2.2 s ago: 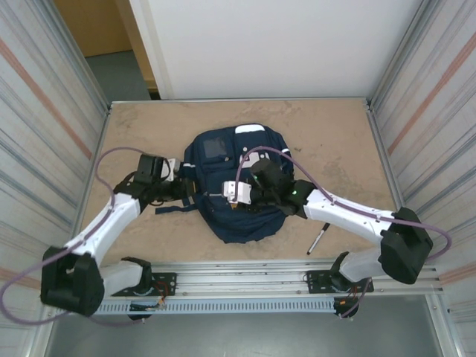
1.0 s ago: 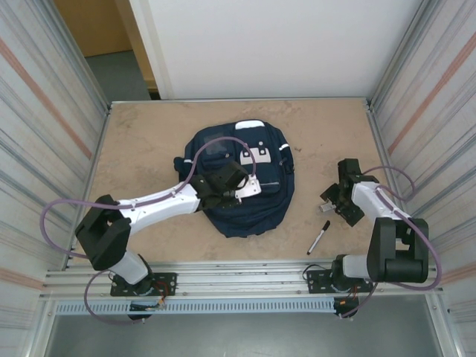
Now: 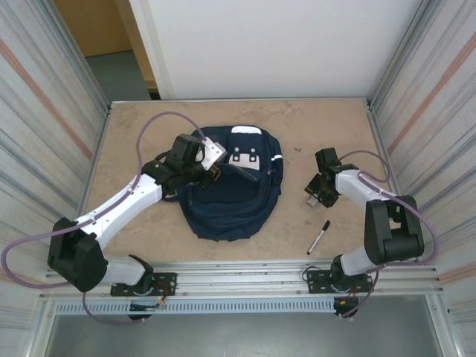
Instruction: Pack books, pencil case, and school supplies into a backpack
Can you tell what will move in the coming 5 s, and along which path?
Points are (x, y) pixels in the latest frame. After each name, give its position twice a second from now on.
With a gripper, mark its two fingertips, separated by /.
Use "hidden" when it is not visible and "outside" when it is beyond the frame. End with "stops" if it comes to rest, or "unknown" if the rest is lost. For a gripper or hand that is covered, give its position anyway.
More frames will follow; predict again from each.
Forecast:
navy blue backpack: (230, 182) (232, 183) (240, 182) (242, 182) (244, 182) (244, 182) (244, 182) (243, 182) (242, 183) (240, 183) (249, 185)
clear plastic case: (318, 193) (275, 191) (254, 194) (252, 192) (250, 191) (249, 190) (249, 190) (248, 190) (247, 190) (241, 187) hidden
white marker with black cap: (318, 237) (318, 237) (318, 237) (318, 237) (318, 237) (301, 224) (279, 208) (257, 191) (257, 193) (246, 185) hidden
left gripper: (220, 173)/(217, 177) (226, 175)/(223, 179) (244, 177)/(242, 181) (245, 179)/(242, 183) (245, 181)/(243, 186) (245, 180)/(243, 185) (244, 179)/(242, 184) (242, 178)/(241, 182) (242, 178)/(240, 183) (237, 176)/(236, 180) (237, 180)/(236, 186)
right gripper: (320, 200)/(312, 193) (271, 190)/(271, 181) (251, 187)/(248, 181) (283, 211)/(278, 204) (315, 235)/(307, 226) (301, 225)/(294, 217) (275, 208)/(270, 201) (249, 190)/(245, 184) (248, 191)/(245, 185) (239, 182)/(237, 176) (255, 188)/(252, 182)

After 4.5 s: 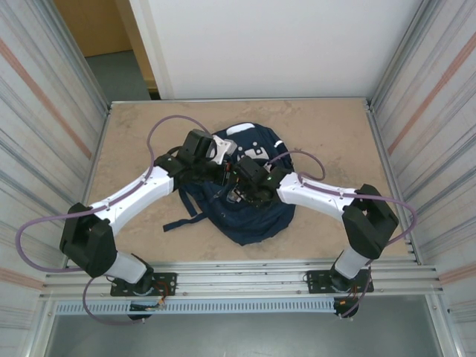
navy blue backpack: (240, 183) (249, 185) (258, 186) (266, 188) (266, 188) (248, 184) stops
left gripper: (237, 176)/(236, 180) (237, 180)/(236, 186) (237, 185)/(235, 192) (237, 190)/(235, 198) (238, 168)/(229, 174) (216, 175)/(213, 184) (247, 214)/(240, 223) (251, 218)/(249, 225) (249, 203)/(248, 208) (257, 195)/(253, 199) (260, 192)/(256, 196)
right gripper: (239, 182)/(237, 176) (255, 188)/(252, 182) (270, 193)/(268, 188) (285, 199)/(283, 193) (293, 193)/(291, 187) (294, 187)/(295, 180) (290, 186)/(291, 179) (288, 186)/(289, 179) (284, 193)/(285, 184) (256, 215)/(256, 206) (257, 205)/(258, 196)

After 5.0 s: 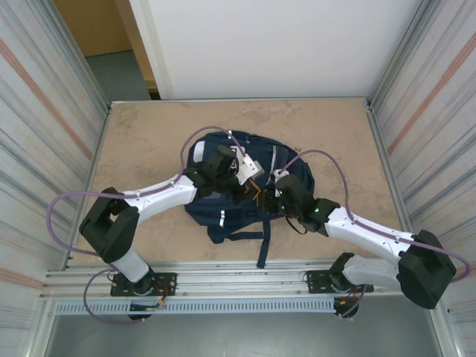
navy blue backpack: (248, 183) (246, 183) (244, 184) (241, 185) (242, 189) (243, 190) (243, 190) (237, 185) (232, 175) (237, 161) (237, 162)
left gripper: (260, 192)/(256, 196) (259, 192)/(255, 196) (255, 193)/(251, 198) (249, 195)/(245, 199) (255, 196)/(251, 201) (257, 195)/(253, 200) (258, 194)/(254, 199) (249, 191)/(245, 196) (238, 187)/(235, 193) (220, 173)/(216, 178) (239, 179)/(236, 190)
right gripper: (257, 205)/(258, 196) (268, 203)/(269, 193) (263, 211)/(265, 203) (254, 222)/(257, 216) (257, 208)/(260, 203) (258, 203)/(261, 198) (259, 201)/(262, 196) (268, 193)/(271, 188) (266, 193)/(269, 188) (252, 196)/(255, 191) (248, 197)/(251, 192)

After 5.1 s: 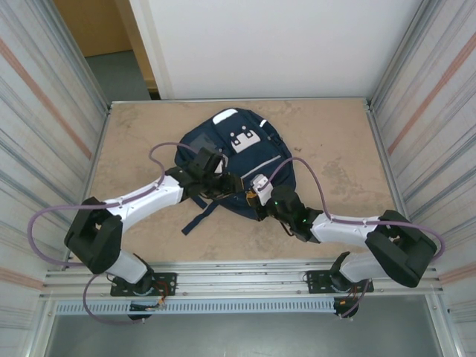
navy blue backpack: (237, 162) (235, 164) (231, 166) (221, 166) (226, 169) (226, 172) (226, 173) (224, 171) (229, 172) stops
left gripper: (242, 181)/(240, 192) (236, 187)/(228, 198) (222, 184)/(216, 193) (195, 173)/(193, 184) (196, 169)/(186, 183) (211, 187)/(197, 201) (207, 187)/(196, 201) (203, 178)/(198, 189) (211, 174)/(209, 184) (197, 174)/(196, 186) (184, 174)/(182, 188)
right gripper: (247, 197)/(250, 192) (241, 201)/(244, 196) (242, 197)/(245, 192) (253, 187)/(256, 181) (232, 199)/(235, 194) (225, 205)/(228, 199) (229, 205)/(232, 200) (248, 194)/(251, 188) (255, 192)/(257, 184) (276, 188)/(278, 179) (297, 184)/(299, 173)

